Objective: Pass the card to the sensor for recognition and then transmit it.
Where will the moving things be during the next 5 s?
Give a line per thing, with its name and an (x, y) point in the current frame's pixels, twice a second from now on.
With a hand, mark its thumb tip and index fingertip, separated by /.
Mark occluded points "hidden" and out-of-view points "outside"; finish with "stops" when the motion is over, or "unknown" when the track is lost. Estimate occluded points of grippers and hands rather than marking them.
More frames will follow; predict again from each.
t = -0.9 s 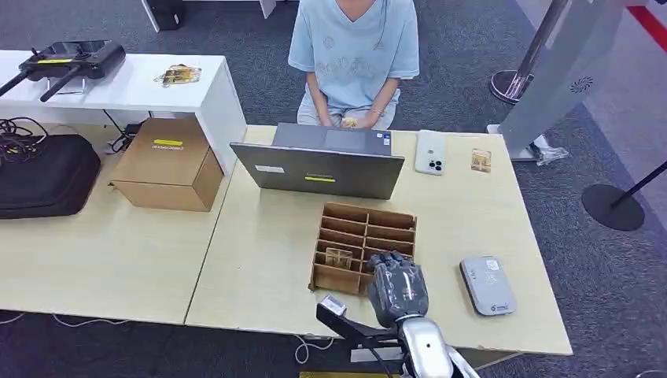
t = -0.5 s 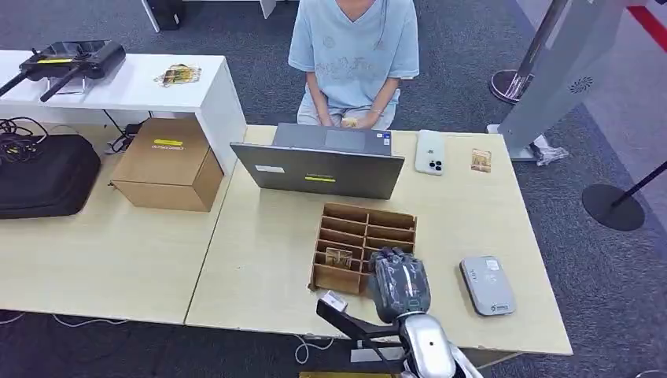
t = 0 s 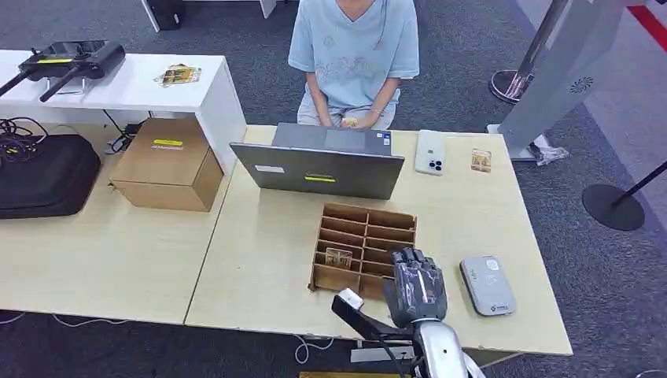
small printed card: (393, 279) (393, 279) (393, 279) (393, 279) (393, 279) (394, 280) (396, 280) (394, 271) (401, 239) (401, 199) (387, 154)
robot hand: (391, 281)/(396, 255) (395, 282)/(399, 259) (400, 283)/(403, 263) (403, 284)/(405, 266) (402, 287)/(405, 264) (404, 284)/(405, 272) (405, 283)/(405, 274) (409, 275)/(409, 267) (423, 247)/(422, 239) (425, 209)/(424, 199) (407, 160)/(405, 149)
human hand on the right: (353, 121)/(347, 127) (353, 121)/(347, 127) (353, 121)/(347, 127) (353, 121)/(347, 127) (353, 121)/(347, 127) (353, 121)/(347, 127) (353, 121)/(347, 127) (353, 121)/(347, 127) (353, 121)/(347, 127) (354, 116)/(349, 123) (355, 102)/(353, 111)

